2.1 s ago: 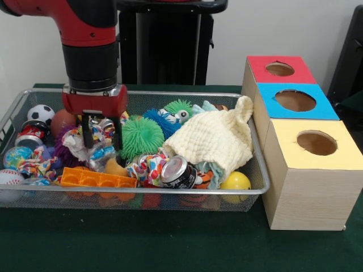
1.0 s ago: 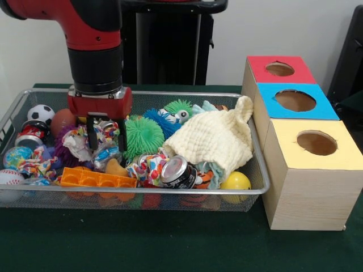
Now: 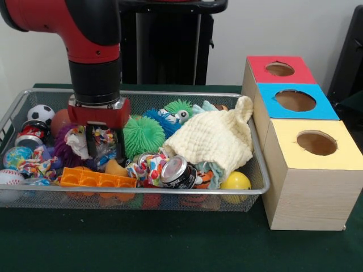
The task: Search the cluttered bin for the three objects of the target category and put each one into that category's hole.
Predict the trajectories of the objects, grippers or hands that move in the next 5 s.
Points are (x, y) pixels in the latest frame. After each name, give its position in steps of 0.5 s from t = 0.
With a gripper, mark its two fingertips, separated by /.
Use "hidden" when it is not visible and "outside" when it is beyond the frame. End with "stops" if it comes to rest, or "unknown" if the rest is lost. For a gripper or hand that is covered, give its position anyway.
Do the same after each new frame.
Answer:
crushed clear plastic bottle: (106, 155) (107, 153) (110, 147) (113, 142) (110, 123) (102, 108) (104, 101) (116, 87) (135, 72) (164, 70) (191, 72)
small brown teddy bear: (115, 177) (114, 177) (112, 174) (110, 170) (101, 150) (92, 136) (94, 129) (107, 116) (127, 101) (161, 100) (189, 100)
green spiky rubber ball: (142, 138) (142, 137) (142, 136) (143, 136) (137, 138) (128, 141) (125, 143) stops
gripper: (114, 158)/(93, 157) (110, 162)/(96, 161) (103, 162)/(103, 162) (101, 156)/(101, 156) (92, 130)/(91, 130) (82, 116)/(82, 116) (86, 110)/(85, 110) (101, 91)/(100, 91) (115, 82)/(115, 82) (154, 82)/(153, 82) (185, 82)/(185, 82)

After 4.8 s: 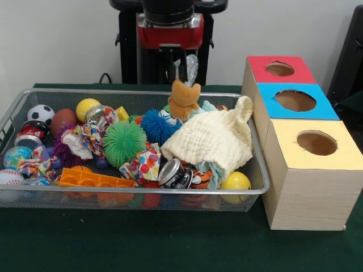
crushed clear plastic bottle: (185, 71) (200, 73) (206, 78) (216, 81) (239, 78) (252, 74) (257, 74) (260, 75) (267, 74) (270, 74) (265, 76)
small brown teddy bear: (184, 99) (196, 100) (197, 104) (204, 106) (222, 100) (232, 96) (236, 95) (238, 95) (245, 95) (246, 95) (241, 96)
gripper: (177, 82)/(177, 82) (191, 82)/(191, 82) (188, 86)/(188, 86) (200, 88)/(200, 88) (223, 82)/(222, 82) (232, 77)/(232, 77) (235, 78)/(235, 77) (237, 78)/(237, 78) (244, 77)/(244, 76) (245, 78)/(245, 77) (240, 77)/(240, 77)

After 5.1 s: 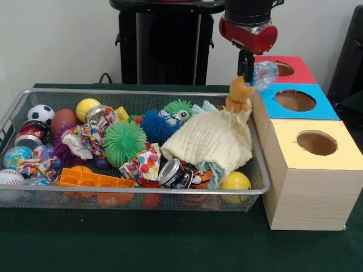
crushed clear plastic bottle: (264, 76) (261, 76) (264, 76) (262, 80) (272, 83) (287, 85) (284, 86) (267, 88) (261, 88) (265, 84) (272, 79)
small brown teddy bear: (240, 96) (237, 95) (239, 94) (235, 97) (245, 101) (259, 103) (258, 104) (242, 106) (237, 106) (240, 102) (247, 97)
gripper: (239, 77)/(239, 77) (238, 77)/(237, 77) (240, 76)/(240, 76) (238, 79)/(238, 79) (245, 83)/(245, 82) (262, 84)/(261, 84) (260, 85)/(260, 85) (243, 88)/(243, 88) (237, 88)/(237, 88) (240, 83)/(240, 83) (248, 79)/(248, 78)

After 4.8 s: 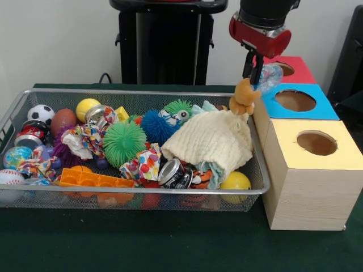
crushed clear plastic bottle: (269, 79) (278, 79) (287, 81) (293, 91) (297, 101) hidden hidden hidden hidden hidden hidden
small brown teddy bear: (244, 97) (251, 97) (257, 97) (251, 110) (234, 129) stops
gripper: (246, 79)/(246, 79) (254, 79)/(254, 78) (266, 81)/(266, 81) (269, 88)/(269, 88) (277, 94)/(260, 86) (272, 94)/(256, 86) (198, 90)/(183, 79) (121, 80)/(106, 69) (69, 87)/(51, 76) (42, 111)/(22, 101) (27, 129)/(4, 121)

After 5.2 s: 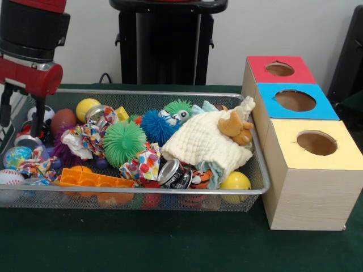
gripper: (26, 133)/(2, 126) (30, 160)/(3, 156) (50, 175)/(23, 173) (58, 177)/(30, 175) (61, 180)/(33, 178) (59, 181)/(33, 180) (51, 181)/(24, 179) (49, 182)/(22, 180) (46, 185)/(21, 184) (46, 186)/(21, 186) (47, 187)/(21, 188)

